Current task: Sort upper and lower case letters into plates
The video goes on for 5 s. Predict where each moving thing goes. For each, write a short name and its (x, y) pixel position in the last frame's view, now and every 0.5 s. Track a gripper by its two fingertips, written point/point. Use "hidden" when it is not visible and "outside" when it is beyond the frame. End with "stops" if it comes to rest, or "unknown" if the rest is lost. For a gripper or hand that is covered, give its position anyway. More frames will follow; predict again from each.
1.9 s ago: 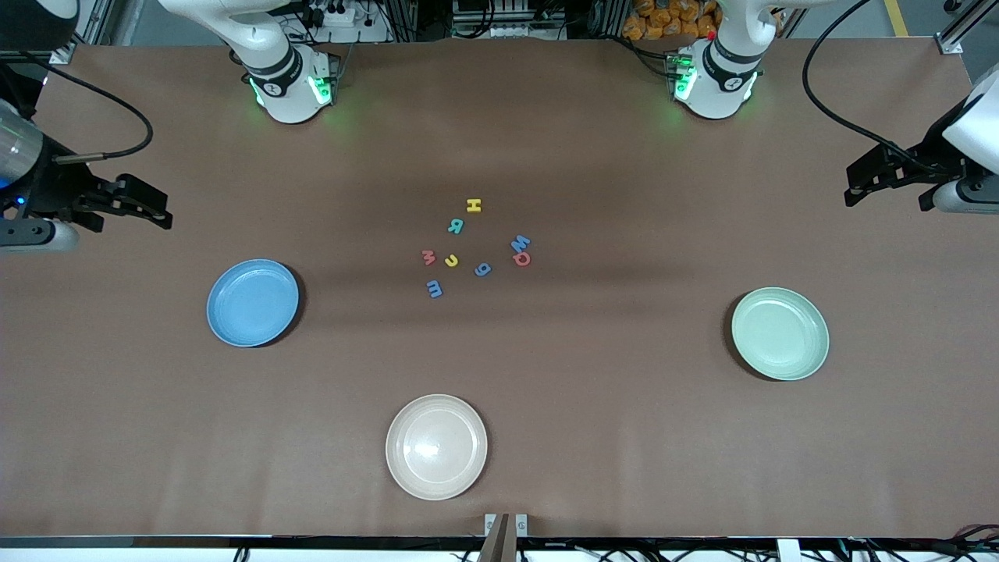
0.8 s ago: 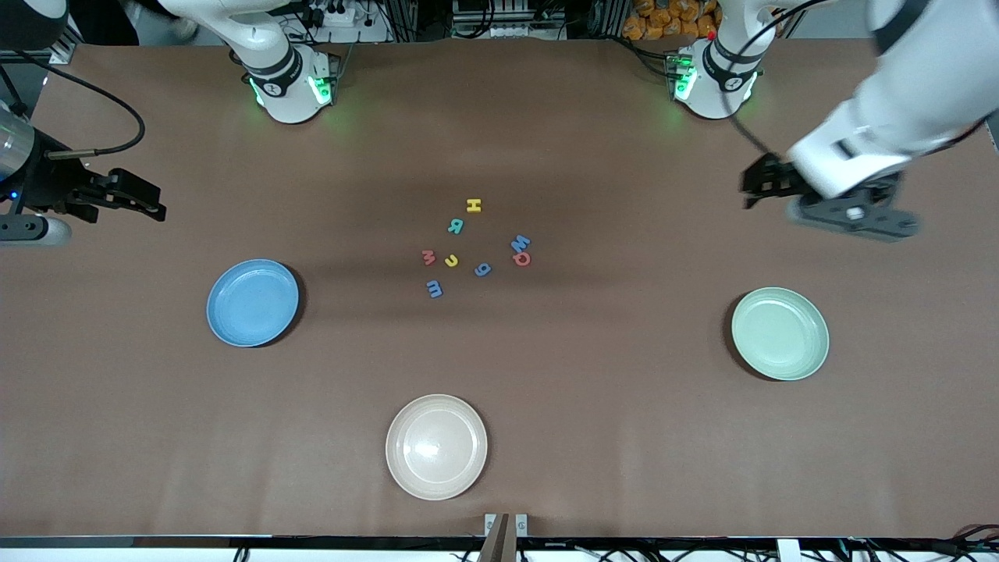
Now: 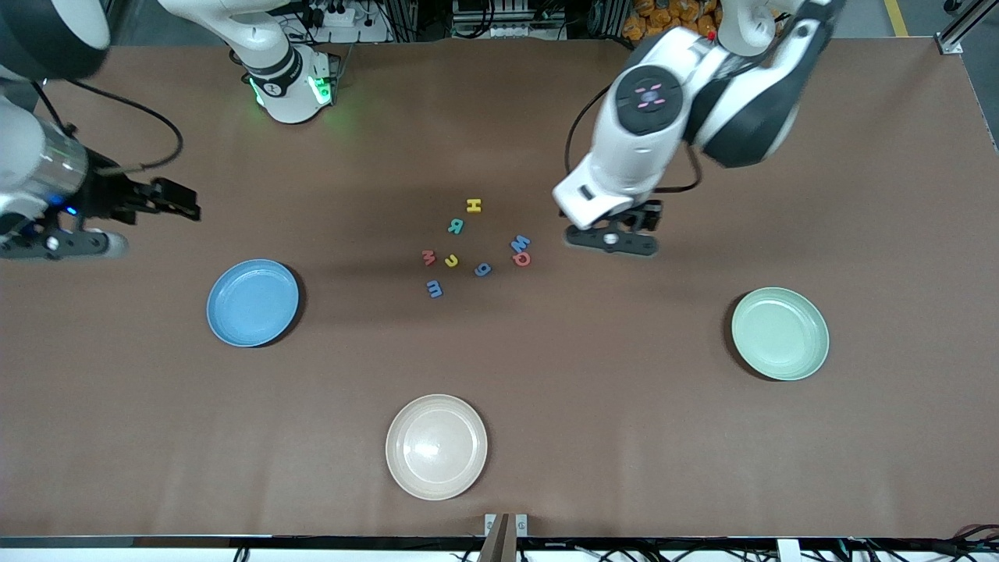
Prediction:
robot's left gripper: (576, 223)/(624, 230) (528, 220)/(570, 226) (503, 216)/(541, 226) (505, 214)/(537, 225) (508, 226)/(539, 237) (510, 228)/(540, 239) (510, 235)/(538, 244) (508, 235)/(534, 245) (514, 241)/(527, 246) (531, 241)/(546, 245) (605, 257)/(622, 258)
robot's right gripper: (142, 221)/(200, 217) (195, 250)/(248, 251) (233, 253)/(285, 250) (241, 260)/(291, 254) (255, 263)/(304, 256) (282, 265)/(330, 256) (287, 267)/(333, 257) (287, 266)/(333, 257) (286, 266)/(333, 257) (288, 266)/(334, 256) (335, 264)/(380, 251)

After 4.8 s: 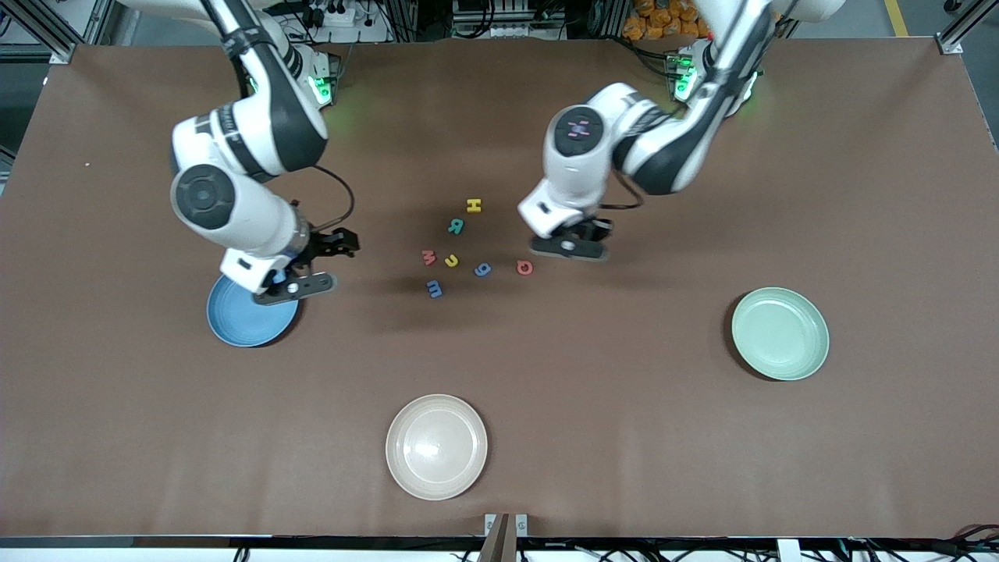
red letter w: (429, 256) hidden hidden hidden hidden hidden hidden hidden hidden hidden (284, 276)
robot's left gripper: (562, 244)/(579, 246) (675, 275)/(694, 276) (759, 279)/(777, 282) (784, 300)/(801, 304) (775, 314)/(811, 323) (704, 310)/(749, 328) (610, 281)/(649, 306) (538, 266)/(577, 276) (513, 272)/(548, 263) (508, 271)/(537, 254) (516, 273)/(542, 257)
robot's right gripper: (304, 263)/(351, 252) (372, 259)/(414, 244) (397, 260)/(436, 246) (402, 256)/(440, 244) (408, 259)/(445, 247) (411, 257)/(447, 245) (412, 258)/(448, 247) (421, 258)/(442, 251) (425, 258)/(438, 253) (407, 257)/(420, 253) (312, 266)/(327, 261)

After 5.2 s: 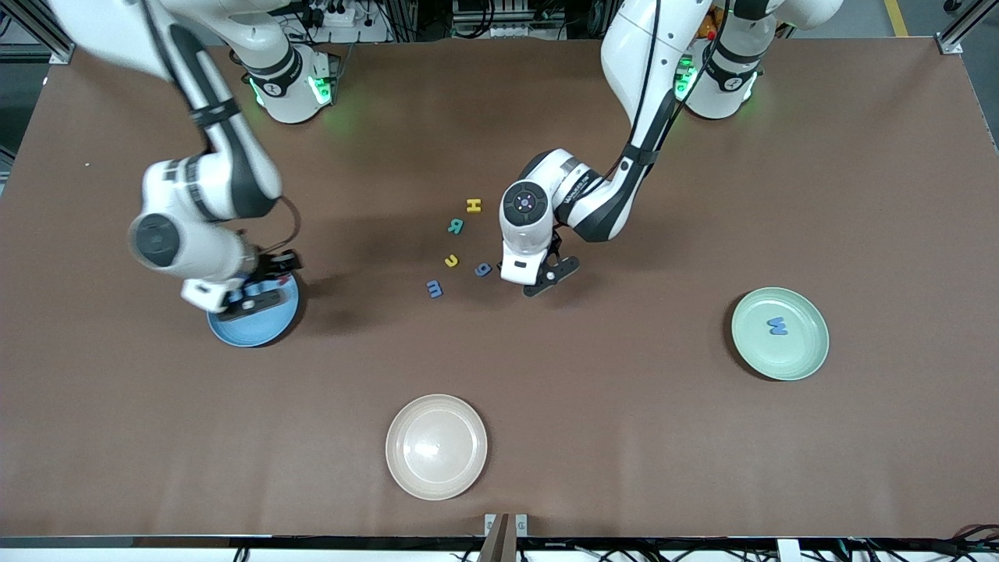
red letter w: (284, 276) (243, 298) (256, 300) hidden hidden (261, 301) stops
robot's left gripper: (517, 273)/(541, 258) (515, 274)/(538, 260) (518, 273)/(531, 266) (521, 285)/(535, 278) (625, 296)/(644, 294) (751, 306)/(769, 311) (791, 316)/(807, 321) (774, 328)/(808, 340) (717, 319)/(765, 329) (649, 292)/(699, 294) (583, 259)/(631, 262)
robot's right gripper: (277, 276)/(291, 271) (234, 295)/(248, 292) (240, 296)/(262, 294) (243, 302)/(283, 297) (299, 305)/(342, 301) (378, 290)/(420, 285) (405, 291)/(444, 290) (414, 287)/(453, 286) (415, 287)/(452, 287) (428, 289)/(442, 288) (419, 289)/(433, 289)

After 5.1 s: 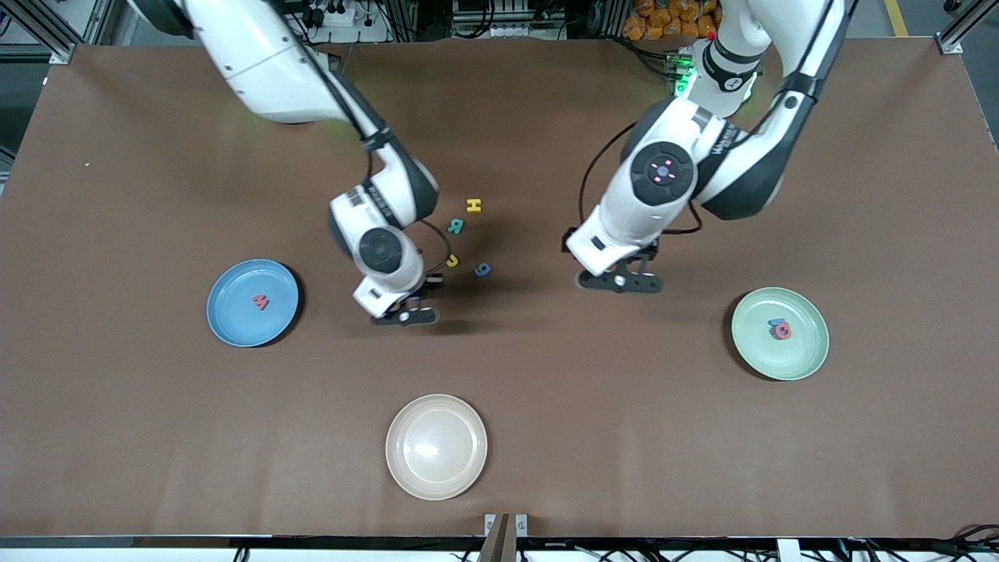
blue lowercase letter m: hidden (320, 302) (250, 307) (255, 314) (274, 318) (275, 317) hidden (275, 317) stops
yellow letter H: (473, 205) (473, 205) hidden (473, 205) (473, 205) (473, 205) hidden hidden hidden (726, 315) (771, 321)
robot's left gripper: (576, 255)/(624, 258) (518, 225)/(563, 230) (466, 194)/(507, 196) (456, 190)/(494, 191) (453, 200)/(489, 202) (458, 201)/(484, 203) (469, 222)/(483, 222) (521, 252)/(537, 253) (643, 297)/(661, 300) (738, 312)/(756, 315) (789, 313)/(805, 316)
robot's right gripper: (410, 290)/(422, 289) (315, 296)/(327, 294) (239, 301)/(250, 299) (238, 308)/(257, 304) (231, 312)/(269, 305) (266, 310)/(307, 307) (309, 304)/(350, 309) (384, 283)/(424, 292) (425, 264)/(462, 278) (428, 259)/(461, 280) (433, 256)/(463, 279)

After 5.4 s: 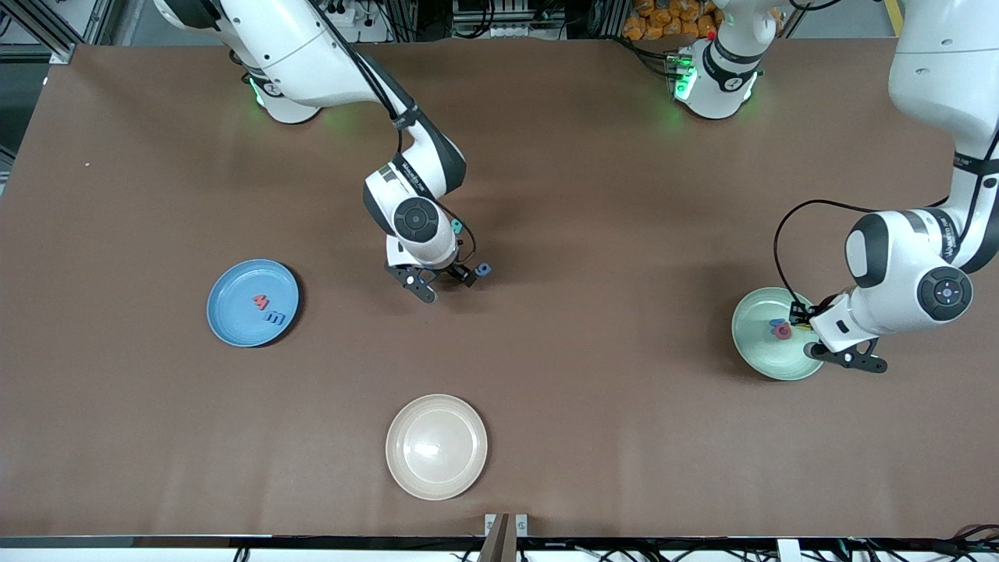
yellow letter H: (804, 325) (795, 329) (785, 333) (785, 333) hidden hidden hidden (785, 333) stops
yellow letter u: hidden hidden (451, 261) (451, 261) (451, 261) hidden hidden hidden hidden (254, 318) (253, 318)
robot's left gripper: (794, 322)/(810, 326) (787, 325)/(802, 329) (779, 330)/(795, 334) (777, 332)/(796, 337) (761, 331)/(804, 344) (723, 324)/(767, 333) (645, 303)/(690, 308) (556, 265)/(600, 273) (475, 235)/(516, 241) (442, 224)/(479, 234) (441, 220)/(473, 229)
robot's right gripper: (434, 254)/(463, 278) (435, 245)/(465, 268) (437, 245)/(466, 267) (443, 251)/(463, 266) (450, 257)/(460, 264) (446, 255)/(454, 261) (364, 254)/(375, 259) (261, 278)/(272, 281) (245, 299)/(256, 301) (237, 298)/(262, 303) (234, 299)/(274, 307)

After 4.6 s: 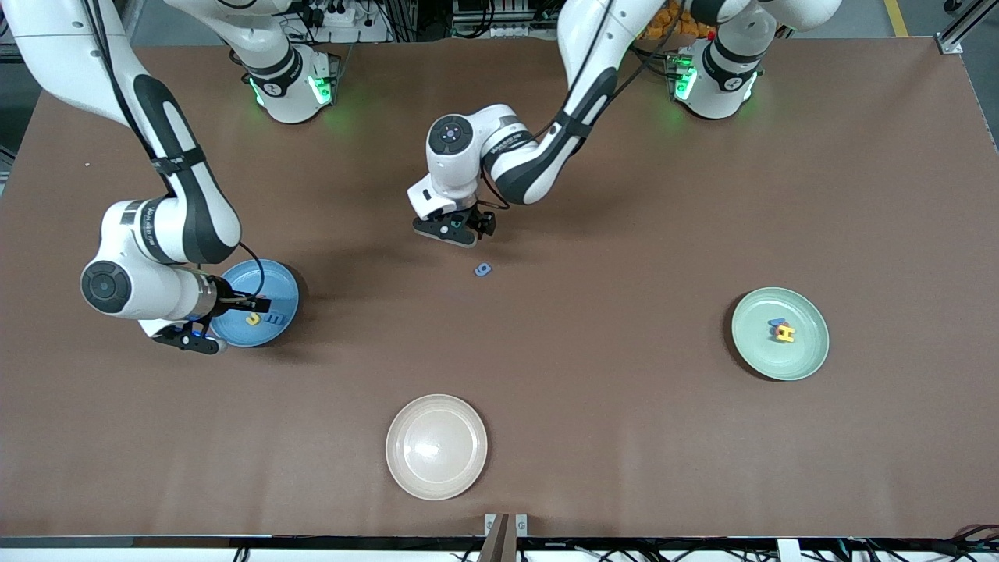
teal letter R: hidden hidden hidden hidden hidden (743, 314) (777, 316) (800, 325) (790, 330) (784, 332) hidden
robot's left gripper: (442, 224)/(477, 234) (442, 221)/(472, 229) (448, 225)/(460, 228) (458, 249)/(471, 251) (568, 287)/(582, 287) (704, 310)/(717, 312) (777, 310)/(790, 312) (799, 325)/(812, 329) (787, 332)/(800, 335) (780, 332)/(795, 336) (773, 336)/(817, 349)
robot's right gripper: (234, 297)/(266, 304) (235, 300)/(276, 307) (242, 300)/(282, 306) (246, 301)/(287, 309) (298, 303)/(340, 312) (400, 268)/(439, 283) (442, 257)/(472, 281) (460, 258)/(490, 282) (465, 262)/(494, 285) (468, 258)/(497, 281) (474, 263)/(495, 278)

